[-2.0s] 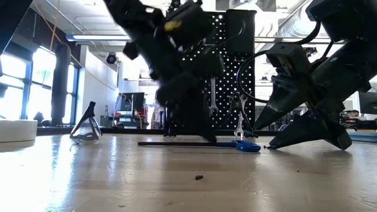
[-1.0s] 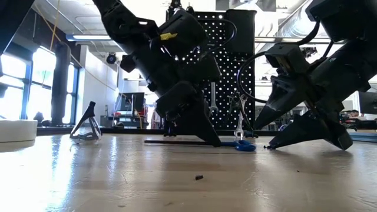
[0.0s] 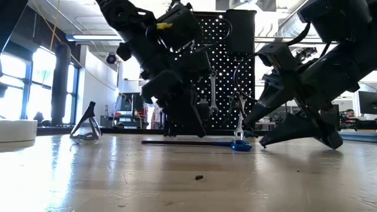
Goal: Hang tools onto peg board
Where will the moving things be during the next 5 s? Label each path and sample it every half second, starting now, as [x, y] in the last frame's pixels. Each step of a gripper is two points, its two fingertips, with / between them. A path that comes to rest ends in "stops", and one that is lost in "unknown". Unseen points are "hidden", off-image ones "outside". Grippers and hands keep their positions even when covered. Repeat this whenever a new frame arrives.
blue T-handle hex key: [203, 144] [203, 144] [209, 145] [209, 145] [213, 145] [218, 145] [219, 145] [216, 145] [216, 145] [217, 145] [200, 144]
left gripper: [201, 137]/[206, 135] [213, 125]/[217, 122] [217, 145]/[222, 142] [218, 139]/[223, 137] [223, 141]/[227, 139] [230, 145]/[233, 142] [231, 145]/[234, 143] [228, 143]/[232, 141] [190, 145]/[198, 144] [190, 145]/[196, 143] [201, 146]/[205, 144]
right gripper: [244, 124]/[260, 144] [244, 125]/[259, 144] [244, 125]/[259, 144] [244, 125]/[259, 144] [247, 125]/[262, 145] [249, 125]/[266, 146] [252, 126]/[270, 147] [256, 128]/[272, 149] [256, 129]/[272, 149] [252, 130]/[268, 149] [228, 128]/[244, 147]

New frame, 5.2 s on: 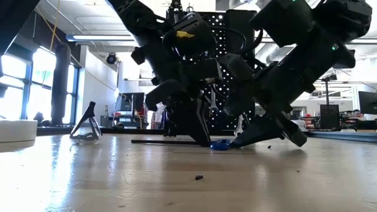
blue T-handle hex key: [188, 143] [191, 143] [196, 143] [201, 143] [196, 143] [191, 143] [193, 142] [194, 142] stops
left gripper: [206, 147]/[210, 144] [207, 145]/[211, 142] [213, 132]/[216, 129] [206, 144]/[210, 140] [206, 145]/[210, 141] [206, 145]/[210, 143] [205, 143]/[209, 141] [204, 142]/[208, 139] [197, 139]/[202, 136] [187, 136]/[193, 134] [190, 144]/[200, 142]
right gripper: [213, 128]/[230, 146] [221, 128]/[237, 146] [220, 128]/[238, 147] [220, 128]/[237, 146] [215, 128]/[231, 145] [210, 128]/[226, 144] [213, 128]/[229, 145] [216, 128]/[233, 145] [217, 129]/[234, 145] [217, 129]/[234, 145] [220, 129]/[237, 145]

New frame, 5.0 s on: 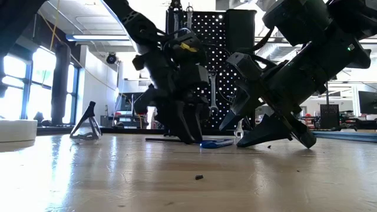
blue T-handle hex key: [196, 142] [198, 142] [201, 141] [203, 135] [205, 128] [206, 122] [208, 108] [218, 55] [211, 53] stops
left gripper: [190, 144]/[200, 142] [194, 144]/[199, 142] [197, 143]/[201, 141] [200, 136]/[204, 133] [204, 126]/[208, 123] [205, 113]/[208, 110] [193, 85]/[197, 82] [183, 60]/[187, 57] [190, 62]/[194, 59] [188, 63]/[191, 60] [186, 61]/[190, 59]
right gripper: [220, 129]/[237, 145] [222, 128]/[239, 146] [225, 128]/[243, 146] [222, 126]/[237, 140] [214, 121]/[223, 130] [207, 116]/[212, 121] [208, 100]/[212, 104] [218, 48]/[222, 52] [209, 42]/[214, 47] [204, 40]/[209, 45] [204, 37]/[209, 42]

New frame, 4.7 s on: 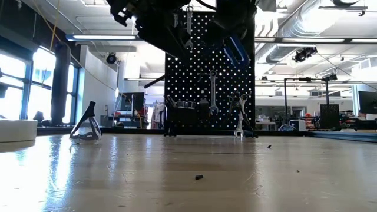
blue T-handle hex key: [209, 55] [207, 52] [192, 41] [199, 44] [211, 34] hidden [227, 0] stops
left gripper: [186, 62]/[190, 59] [186, 61]/[190, 58] [183, 64]/[188, 59] [183, 66]/[188, 62] [194, 58]/[199, 55] [216, 22]/[223, 18] [226, 5]/[231, 2] [226, 2]/[232, 0] [225, 2]/[230, 0] stops
right gripper: [204, 39]/[209, 44] [204, 36]/[209, 41] [194, 26]/[199, 31] [199, 30]/[203, 35] [218, 13]/[223, 17] outside outside outside outside outside outside

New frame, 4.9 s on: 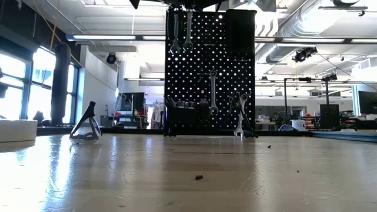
blue T-handle hex key: [227, 0] [227, 0] [232, 0] [240, 0] [240, 6] [240, 19] [243, 25] [247, 26] [250, 27] stops
clear safety glasses: [86, 125] [86, 125] [86, 125] [86, 125] [86, 125] [86, 125] [86, 125] [86, 125] [86, 125] [86, 125] [94, 124]
left gripper: [224, 1]/[228, 0] outside outside [145, 57]/[148, 54] [143, 59]/[147, 56] [132, 66]/[136, 64] [111, 72]/[117, 69] [89, 74]/[96, 71] [66, 75]/[75, 73] [77, 105]/[88, 102] [86, 126]/[95, 122]
right gripper: outside outside outside outside outside [242, 5]/[246, 9] outside outside outside [227, 28]/[230, 37] [223, 34]/[229, 45]

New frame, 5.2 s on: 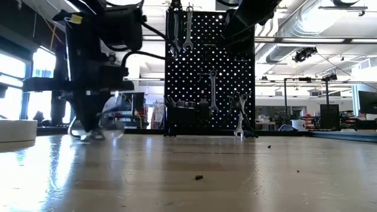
clear safety glasses: [99, 124] [161, 92] [178, 84] [195, 76] [194, 75] [190, 76] [187, 78] [184, 81] [184, 83] stops
left gripper: [89, 132]/[96, 127] [151, 96]/[154, 93] [171, 90]/[174, 87] [191, 84]/[195, 81] [192, 84]/[195, 80] [188, 84]/[191, 81] [183, 87]/[189, 81] [178, 90]/[188, 82] [177, 90]/[188, 82] [172, 90]/[185, 82] [167, 89]/[180, 80]
right gripper: [221, 38]/[228, 51] [234, 52]/[249, 66] [248, 41]/[258, 50] [262, 30]/[266, 34] [265, 27]/[269, 30] [266, 26]/[270, 29] stops

